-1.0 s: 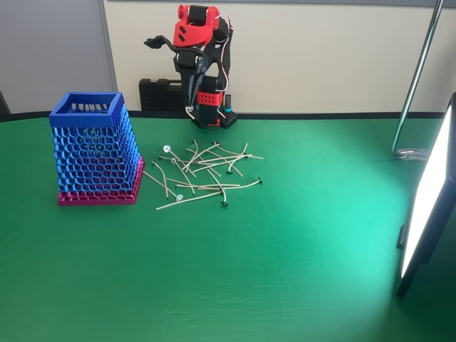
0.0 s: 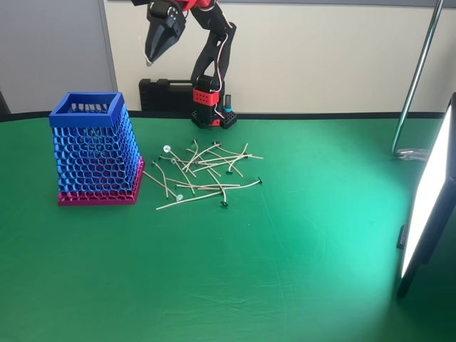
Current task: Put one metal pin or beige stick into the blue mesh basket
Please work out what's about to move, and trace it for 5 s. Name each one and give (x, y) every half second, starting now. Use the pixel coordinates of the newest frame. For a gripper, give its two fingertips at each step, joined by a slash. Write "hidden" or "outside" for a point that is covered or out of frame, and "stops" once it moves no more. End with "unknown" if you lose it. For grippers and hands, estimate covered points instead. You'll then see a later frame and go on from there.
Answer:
beige stick with metal disc: (147, 61) (105, 51) (76, 61) (78, 95) (66, 182) (51, 255) stops
black robot gripper: (148, 62)/(150, 63) (115, 61)/(118, 63) (90, 73)/(93, 75) (86, 76)/(91, 81) (72, 59)/(86, 76) (84, 48)/(99, 72) (133, 66)/(141, 78) (175, 85)/(176, 86) (189, 105)/(190, 105) (202, 126)/(203, 125) (213, 142)/(214, 141)

